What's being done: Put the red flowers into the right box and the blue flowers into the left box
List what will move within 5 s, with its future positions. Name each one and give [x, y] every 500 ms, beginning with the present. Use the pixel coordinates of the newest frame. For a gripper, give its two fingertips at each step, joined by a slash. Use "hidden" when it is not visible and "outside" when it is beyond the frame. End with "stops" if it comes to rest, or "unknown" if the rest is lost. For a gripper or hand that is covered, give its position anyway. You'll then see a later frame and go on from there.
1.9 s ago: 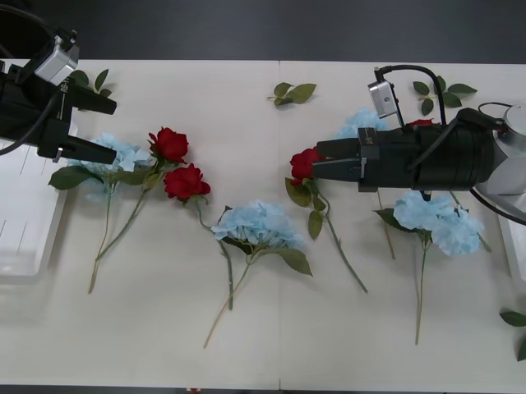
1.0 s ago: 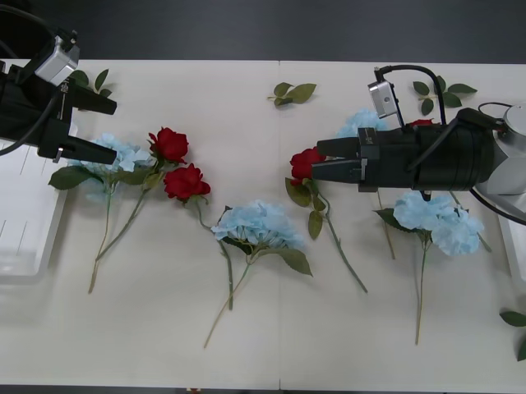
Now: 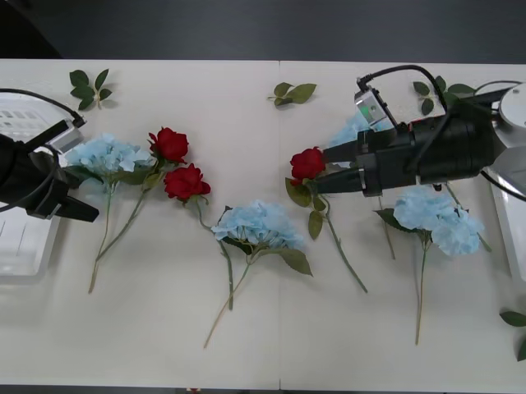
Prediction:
blue hydrangea: [105, 182] [105, 182] [105, 182] [105, 182] [105, 182] [105, 182] [105, 182] [103, 181] [80, 149] [52, 109] [25, 70]
robot's left gripper: [94, 214]/[80, 186] [82, 215]/[49, 204] [105, 221]/[67, 214] [129, 220]/[88, 217] [123, 213]/[80, 209] [129, 209]/[88, 203] [123, 210]/[83, 205] [104, 208]/[102, 207] [112, 202]/[112, 202] [100, 161]/[100, 161] [11, 105]/[11, 104]
robot's right gripper: [315, 183]/[322, 158] [394, 163]/[431, 159] [434, 154]/[479, 144] [424, 165]/[466, 150] [427, 166]/[469, 153] [419, 177]/[457, 164] [431, 178]/[435, 177] [433, 172]/[434, 172] [513, 138]/[514, 137] outside outside

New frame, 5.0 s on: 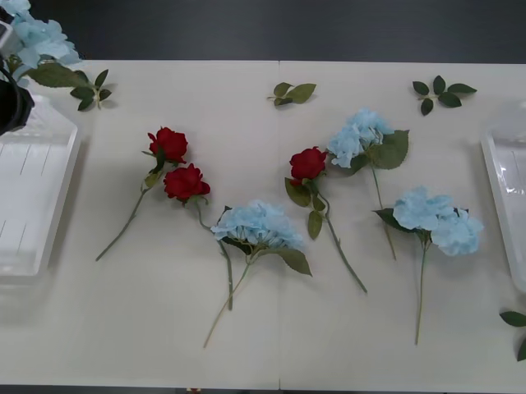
blue hydrangea: [25, 70] hidden hidden hidden [8, 153] hidden hidden hidden [5, 153] stops
robot's left gripper: [11, 105]/[11, 104] outside outside outside outside [47, 150]/[4, 133] [107, 179]/[79, 156] [144, 216]/[120, 192] [159, 205]/[132, 184] [159, 205]/[131, 186] [164, 209]/[137, 193]
robot's right gripper: outside outside outside [472, 150]/[507, 157] [432, 198]/[467, 202] [444, 235]/[483, 236] [433, 256]/[471, 256] [431, 262]/[469, 262] [408, 260]/[444, 261] [405, 263]/[442, 264] [422, 261]/[430, 261]

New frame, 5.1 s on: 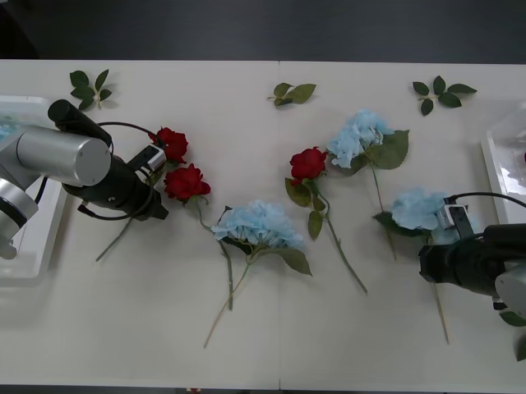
red rose: [154, 172] [157, 174] [164, 151] [157, 112] [165, 74] [202, 62] [244, 67] [275, 72] stops
blue hydrangea: [430, 235] [425, 231] [427, 176] [447, 117] [482, 127] [486, 132] [474, 163] [449, 191] stops
robot's left gripper: [165, 213]/[139, 197] [152, 205]/[149, 204] [152, 182]/[151, 182] [151, 155]/[151, 155] [167, 135]/[167, 135] [213, 130]/[213, 129] [246, 105]/[246, 105] [287, 125]/[287, 125] stops
robot's right gripper: [426, 261]/[427, 261] [424, 256]/[425, 256] [418, 211]/[419, 211] [428, 158]/[429, 158] [463, 165]/[463, 165] [466, 169]/[466, 169] [464, 199]/[464, 199] [461, 212]/[476, 211] [457, 212]/[477, 206] [449, 187]/[449, 176] [410, 196]/[399, 185]

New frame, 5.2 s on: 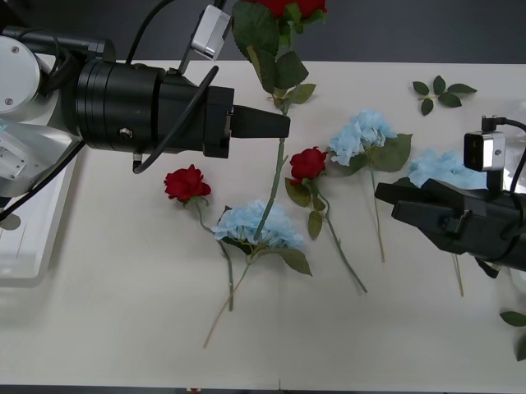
red rose: [276, 72] [276, 72] [276, 72] [277, 72] [278, 72] [287, 72] [341, 71] [441, 82] [505, 110] hidden hidden
robot's left gripper: [287, 126]/[287, 126] [287, 126]/[287, 126] [287, 126]/[287, 126] [287, 126]/[287, 126] [288, 126]/[286, 125] [293, 130]/[282, 121] [294, 132]/[283, 123] [257, 155]/[240, 140] [228, 182]/[193, 177] [192, 194]/[145, 201] [189, 218]/[141, 228]
robot's right gripper: [393, 205]/[377, 189] [319, 218]/[310, 205] [270, 184]/[269, 174] [253, 194]/[254, 189] [250, 194]/[250, 194] [251, 193]/[251, 192] [316, 177]/[316, 177] [440, 173]/[440, 173] outside outside outside

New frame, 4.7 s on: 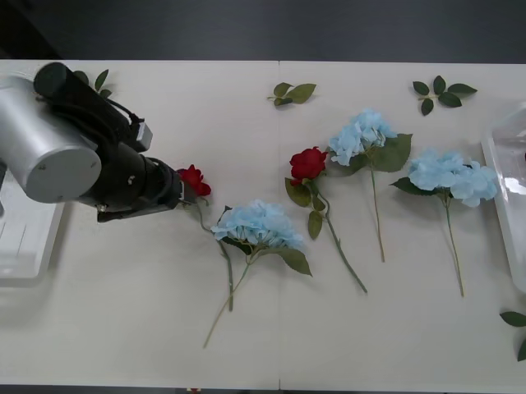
blue hydrangea: [450, 192] [450, 192] [450, 192] [450, 192] [450, 192] [450, 192] [450, 192] [450, 192] [450, 192] [445, 192] [429, 195]
red rose: [196, 209] [196, 209] [196, 209] [196, 209] [196, 209] [196, 209] [196, 209] [199, 210] [203, 211] [186, 190] [205, 105]
robot's left gripper: [190, 199]/[142, 209] [195, 220]/[148, 231] [208, 219]/[163, 231] [210, 224]/[167, 234] [223, 221]/[180, 231] [220, 226]/[177, 235] [222, 225]/[180, 233] [210, 227]/[193, 231] [202, 226]/[202, 226] [180, 204]/[180, 204] [192, 138]/[192, 138]
robot's right gripper: outside outside outside outside [487, 209]/[520, 208] [466, 215]/[503, 208] [438, 223]/[474, 215] [423, 217]/[457, 210] [427, 220]/[460, 214] [426, 220]/[443, 216] [435, 219]/[435, 219]

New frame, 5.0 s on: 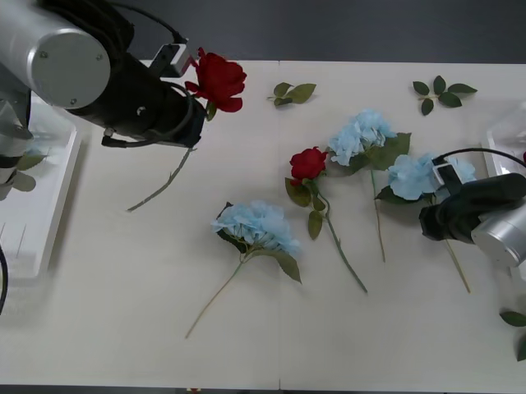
blue hydrangea: [429, 195] [447, 169] [464, 158] [466, 165] [458, 178] [453, 185] stops
red rose: [205, 105] [234, 77] [253, 63] [261, 62] [265, 64] [270, 67] [275, 69] stops
robot's left gripper: [192, 138]/[192, 138] [243, 122]/[243, 122] [261, 85]/[260, 85] [266, 89]/[266, 89] [276, 100]/[275, 100] [281, 108]/[281, 108] [284, 113]/[284, 113] stops
robot's right gripper: [435, 219]/[435, 219] [440, 196]/[441, 196] [462, 183]/[462, 183] [474, 197]/[475, 197] [465, 204]/[487, 206] [456, 203]/[483, 198] [450, 182]/[467, 175] [444, 199]/[442, 192] [390, 217]/[383, 208] [331, 212]/[329, 200] [269, 205]/[275, 197]

